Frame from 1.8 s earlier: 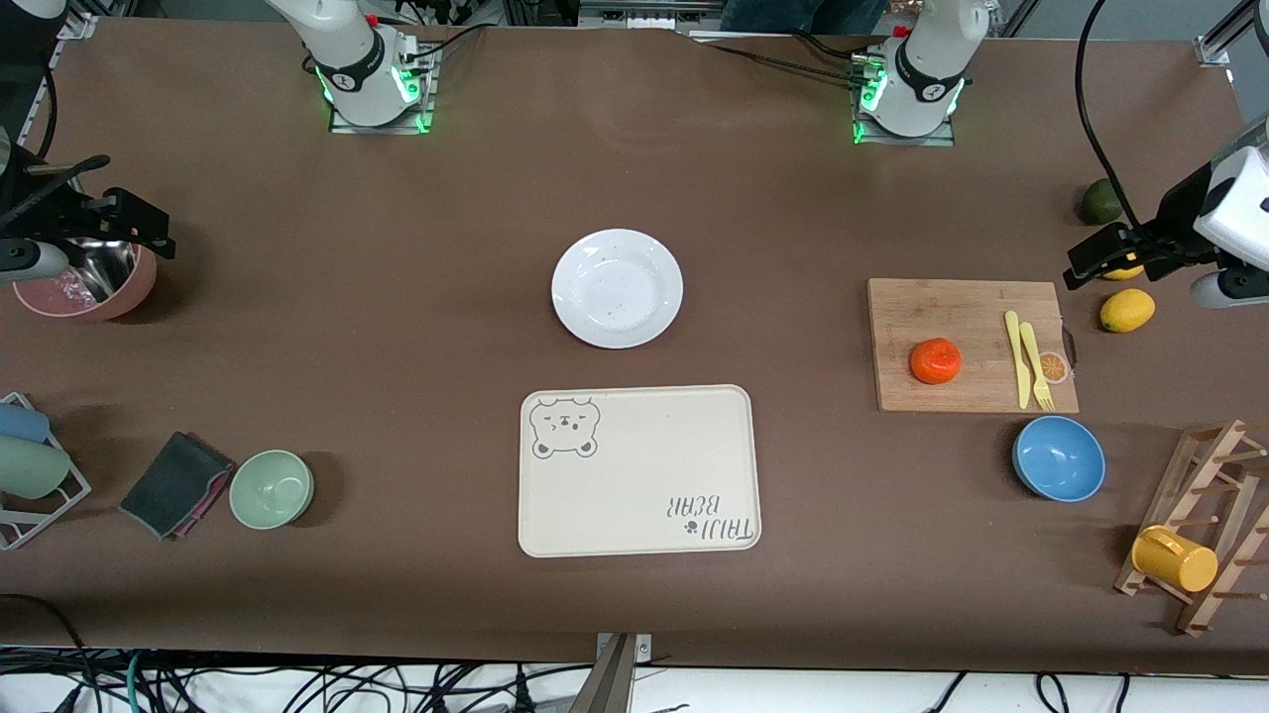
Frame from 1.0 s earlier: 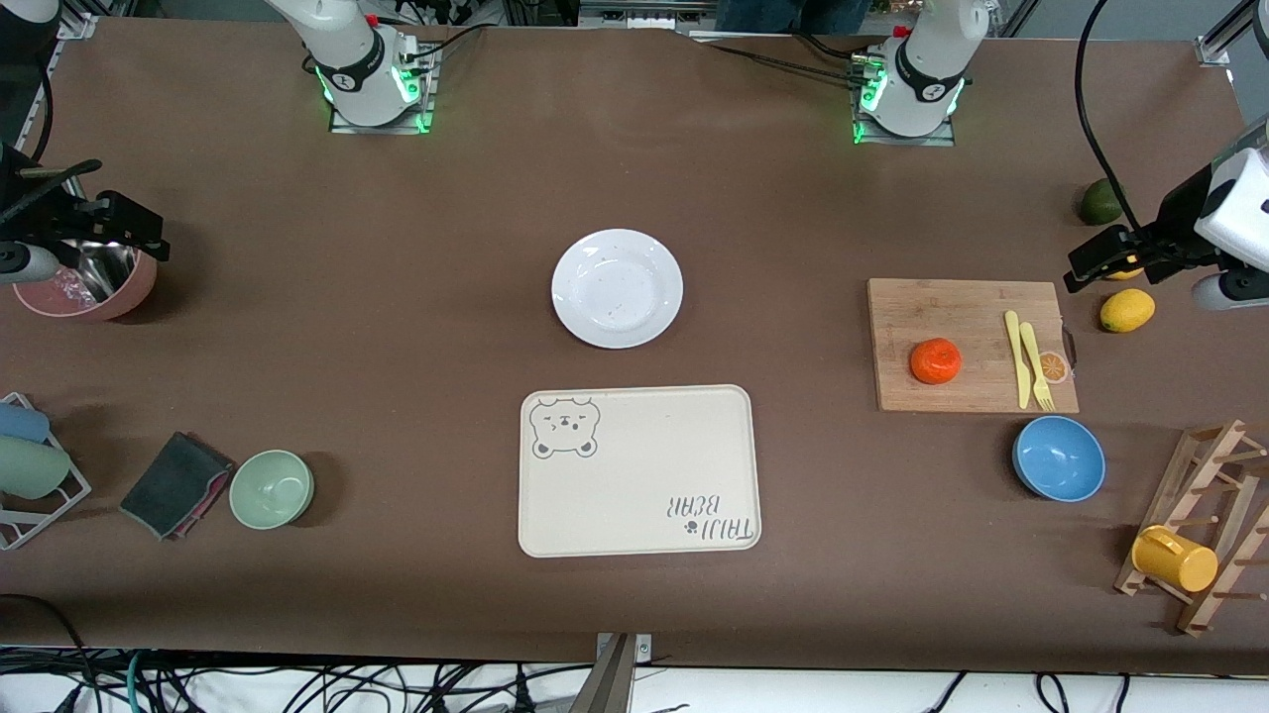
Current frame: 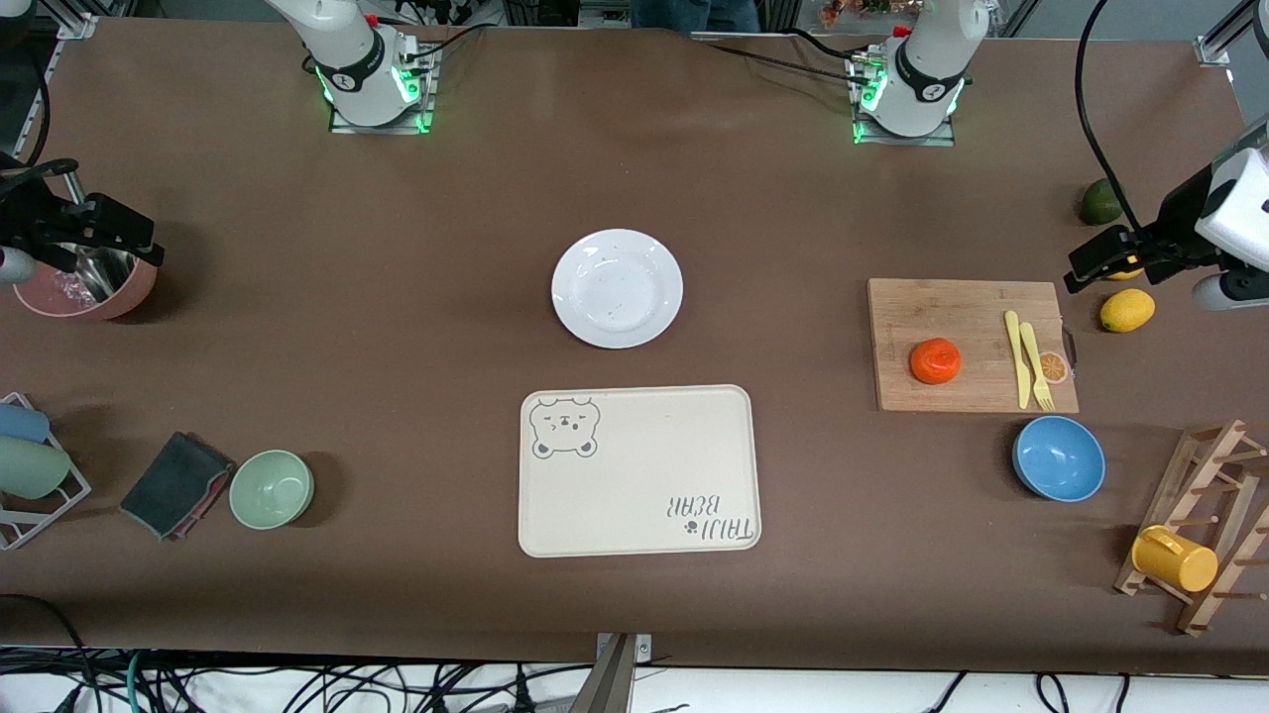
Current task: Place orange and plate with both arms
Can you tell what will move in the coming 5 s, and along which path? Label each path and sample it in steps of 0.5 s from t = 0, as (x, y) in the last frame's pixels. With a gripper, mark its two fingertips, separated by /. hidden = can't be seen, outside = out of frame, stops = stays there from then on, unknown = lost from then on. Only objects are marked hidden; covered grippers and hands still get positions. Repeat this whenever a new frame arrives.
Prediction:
orange: (936, 360) (936, 360) (936, 360) (936, 360) (936, 360) (936, 360) (934, 362) (907, 369) (798, 348) (657, 305) hidden
robot's left gripper: (1071, 284)/(1146, 276) (1072, 284)/(1147, 277) (1040, 309)/(1110, 301) (968, 371)/(1027, 365) (925, 368)/(979, 365) (914, 362)/(966, 359) (911, 360)/(960, 359) (906, 368)/(945, 365) (773, 355)/(813, 342) (637, 300)/(675, 288) (594, 286)/(629, 274)

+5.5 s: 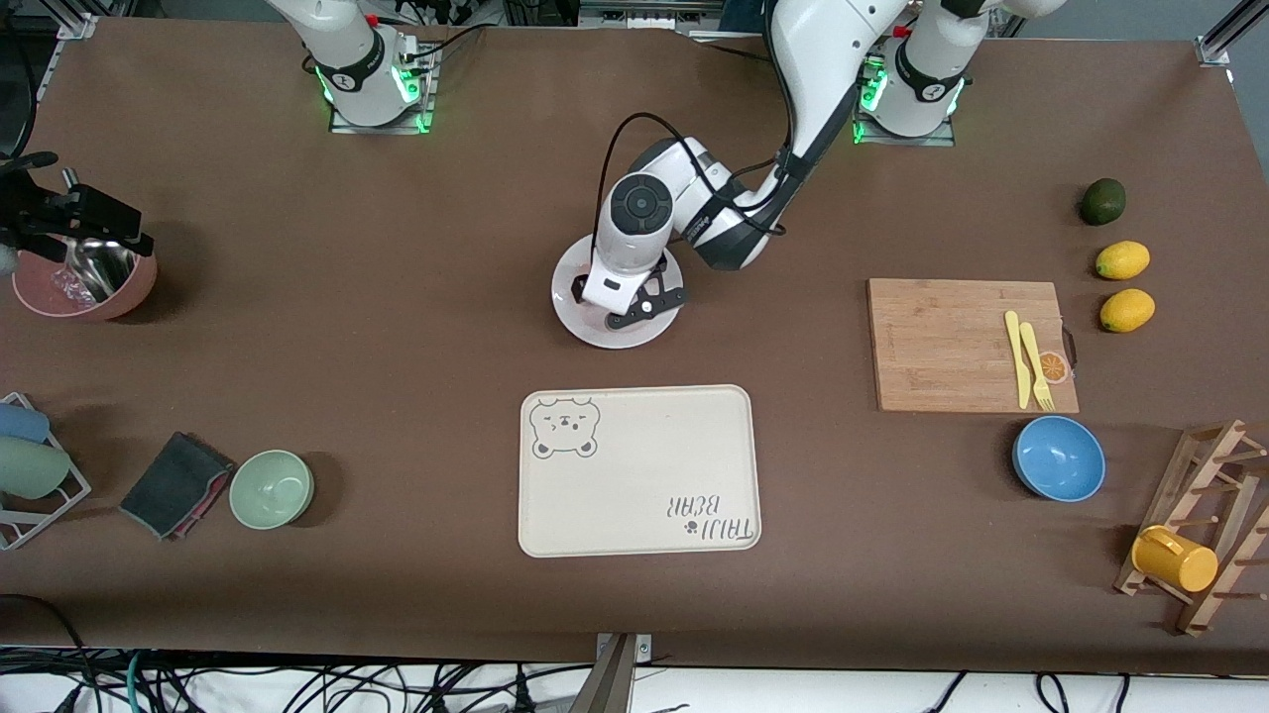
robot's left gripper: (591, 295)/(638, 277) (650, 323)/(698, 297) (803, 380)/(855, 354) (931, 386)/(988, 371) (1018, 361)/(1083, 351) (1051, 286)/(1126, 287) (1043, 289)/(1124, 292) (1054, 290)/(1136, 292) (1078, 293)/(1159, 291) stops
robot's right gripper: (67, 254)/(146, 248) (92, 256)/(169, 249) (200, 277)/(265, 254) (339, 306)/(377, 283) (425, 326)/(443, 303) (506, 330)/(530, 312) (542, 330)/(565, 315) (555, 327)/(577, 315) (565, 322)/(584, 312) (571, 319)/(579, 315) (576, 318)/(580, 316)

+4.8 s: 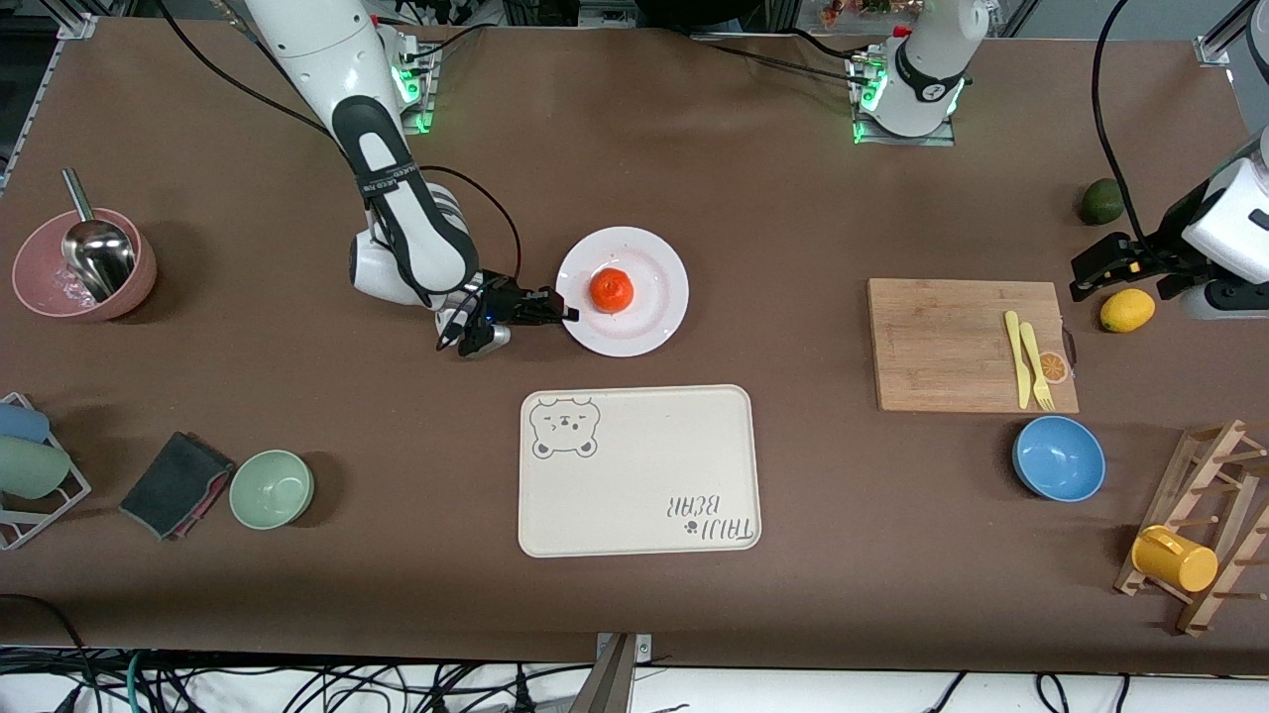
orange: (611, 291) (613, 298) (611, 327) (610, 387) (609, 446) stops
white plate: (623, 291) (627, 294) (625, 325) (624, 384) (623, 443) stops
robot's right gripper: (575, 318)/(579, 316) (579, 317)/(581, 316) (573, 345)/(574, 344) (557, 416)/(558, 415) (562, 471)/(564, 470) (578, 462)/(579, 462) (577, 463)/(579, 463) (554, 473)/(575, 467) (467, 477)/(510, 453) (301, 416)/(351, 389) (180, 332)/(238, 303)

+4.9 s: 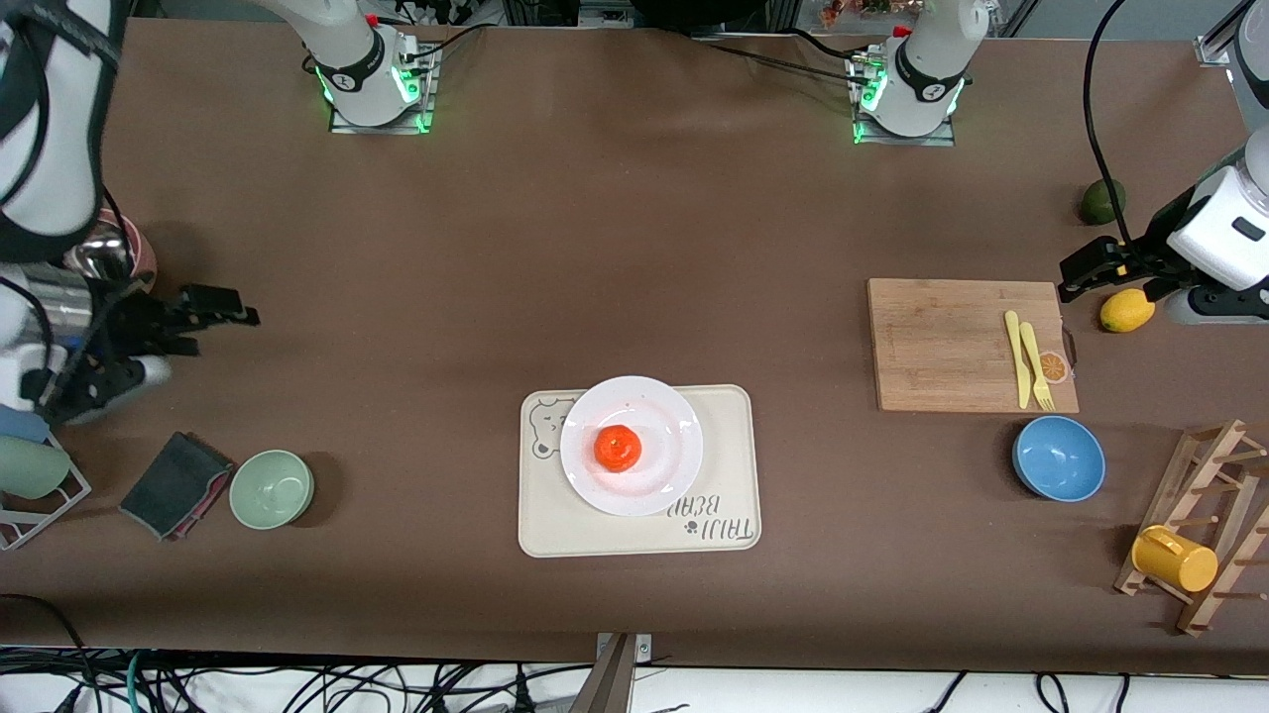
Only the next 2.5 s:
robot's right gripper: (199, 347)/(254, 319) (144, 250)/(218, 229) (142, 177)/(220, 170) (138, 215)/(214, 216) (131, 217)/(209, 219) (109, 225)/(189, 232)

